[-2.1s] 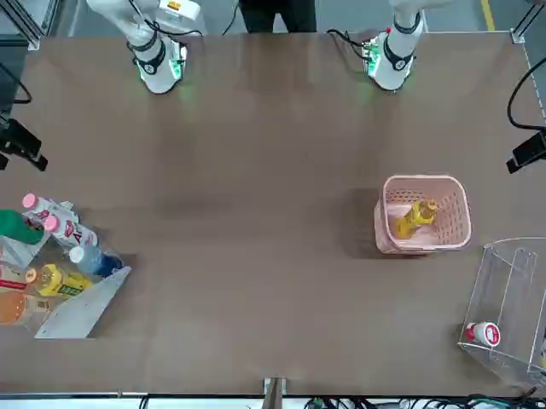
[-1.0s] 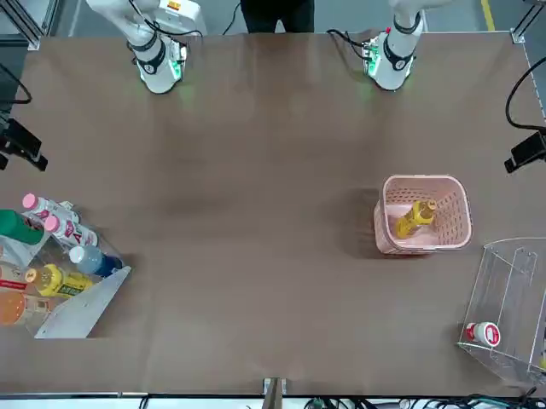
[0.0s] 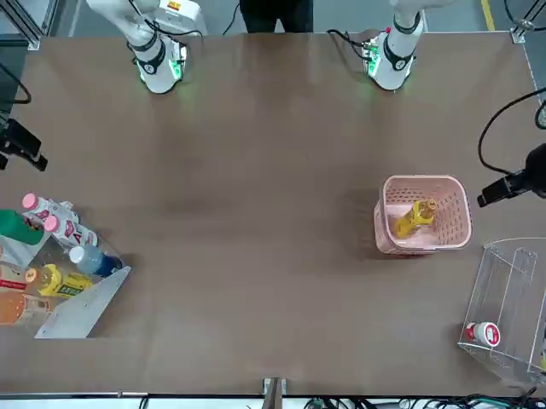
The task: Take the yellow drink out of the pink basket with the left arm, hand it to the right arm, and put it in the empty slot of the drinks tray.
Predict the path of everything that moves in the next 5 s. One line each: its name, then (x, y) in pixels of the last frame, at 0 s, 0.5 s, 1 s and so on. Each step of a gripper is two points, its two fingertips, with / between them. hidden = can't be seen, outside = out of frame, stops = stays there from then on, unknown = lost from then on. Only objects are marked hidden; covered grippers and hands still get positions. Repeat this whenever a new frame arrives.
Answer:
right gripper: (479, 198)/(482, 206) (462, 216)/(466, 224) (447, 227)/(451, 235) (434, 233)/(438, 242) (426, 230)/(430, 238) (418, 225)/(422, 234) (416, 223)/(419, 231) (415, 222)/(418, 230) (414, 216)/(418, 225) (415, 212)/(420, 221) (416, 210)/(421, 218)

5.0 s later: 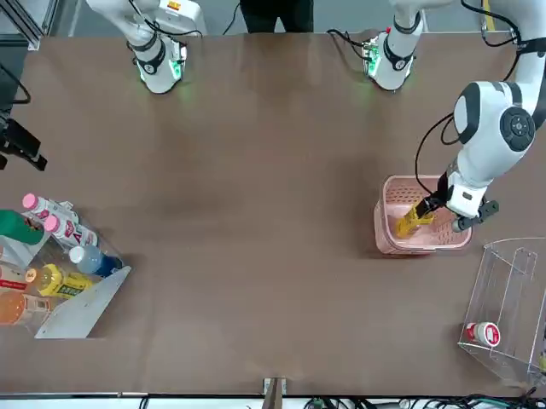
yellow drink bottle: (415, 218) (415, 218) (415, 218) (415, 218) (415, 218) (415, 218) (415, 218) (417, 220) (421, 225) (424, 225) (426, 223)
right gripper: (416, 210)/(421, 218) (416, 209)/(421, 217) (417, 208)/(421, 216) (419, 206)/(424, 215) (422, 204)/(425, 213) (423, 203)/(426, 213) (423, 203)/(426, 212) (425, 204)/(428, 214) (429, 208)/(432, 218) (433, 206)/(437, 216) (438, 203)/(442, 213)

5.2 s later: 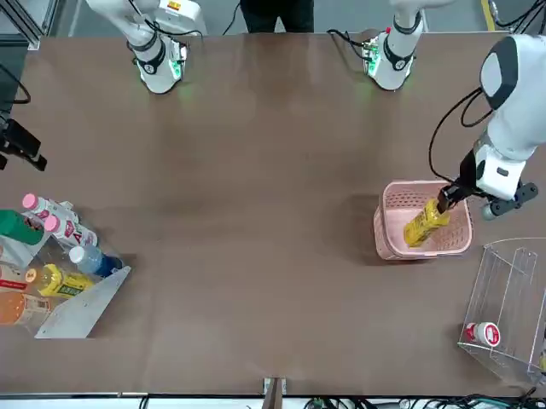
yellow drink bottle: (427, 222) (426, 216) (427, 206) (431, 197) (417, 196) (397, 193) (376, 190) (356, 190) (338, 196) (320, 205) (306, 215)
right gripper: (439, 202)/(444, 211) (438, 194)/(442, 204) (441, 184)/(444, 193) (446, 172)/(450, 182) (432, 171)/(436, 182) (411, 170)/(415, 180) (386, 168)/(391, 178) (362, 170)/(368, 178) (340, 176)/(347, 183) (318, 186)/(326, 193) (303, 197)/(311, 203)

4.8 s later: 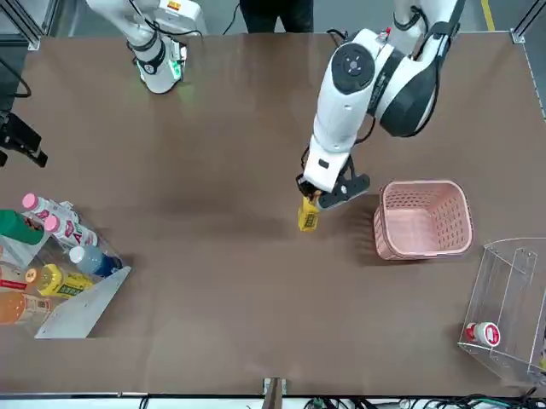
yellow drink bottle: (309, 211) (301, 218) (292, 223) (287, 226) (280, 228) (275, 228) stops
left gripper: (44, 164)/(3, 163) (45, 161)/(5, 160) (46, 156)/(5, 154) (46, 156)/(5, 154) (55, 169)/(13, 168) (61, 179)/(20, 177) (66, 183)/(25, 182) (69, 186)/(30, 185) (73, 187)/(34, 187) (79, 187)/(40, 189) (141, 186)/(106, 187)
right gripper: (305, 193)/(314, 199) (297, 202)/(306, 207) (288, 208)/(297, 212) (281, 210)/(291, 214) (274, 212)/(285, 215) (269, 212)/(280, 215) (268, 216)/(279, 220) (267, 217)/(280, 221) (266, 217)/(281, 222) (265, 217)/(282, 223) (330, 211)/(342, 219)

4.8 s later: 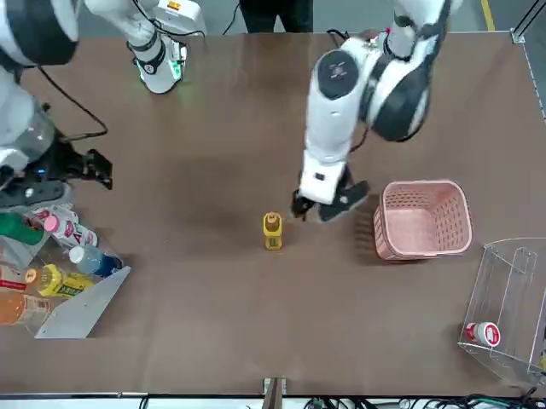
yellow drink bottle: (273, 231) (273, 231) (273, 231) (273, 231) (273, 231) (273, 231) (273, 231) (272, 232) (255, 233) (208, 223) (123, 206)
left gripper: (109, 186)/(72, 187) (190, 185)/(158, 187) (255, 195)/(230, 198) (279, 212)/(257, 214) (284, 219)/(262, 220) (283, 221)/(264, 221) (280, 221)/(266, 221) (277, 222)/(264, 222) (261, 221)/(248, 221) (211, 208)/(197, 209) (112, 193)/(100, 197)
right gripper: (294, 214)/(310, 220) (382, 207)/(391, 218) (456, 203)/(460, 216) (471, 203)/(475, 215) (470, 202)/(473, 214) (469, 202)/(471, 214) (468, 202)/(471, 214) (468, 202)/(471, 214) (468, 202)/(471, 214) (473, 200)/(476, 213) (479, 193)/(481, 206)

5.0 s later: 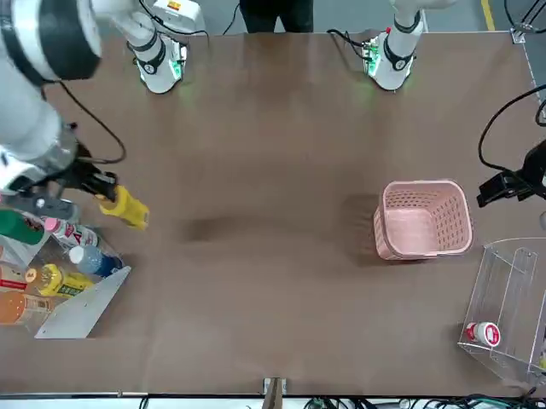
yellow drink bottle: (123, 206) (76, 206) (44, 206) (23, 214) (15, 225) (15, 228) (17, 232) (20, 236) (18, 243) (20, 249) (25, 253)
left gripper: (112, 193)/(100, 197) (58, 193)/(48, 197) (22, 190)/(13, 197) outside outside outside outside outside outside outside outside
right gripper: (479, 193)/(481, 206) (496, 157)/(498, 170) (498, 155)/(501, 166) (498, 152)/(502, 163) (501, 152)/(504, 163) stops

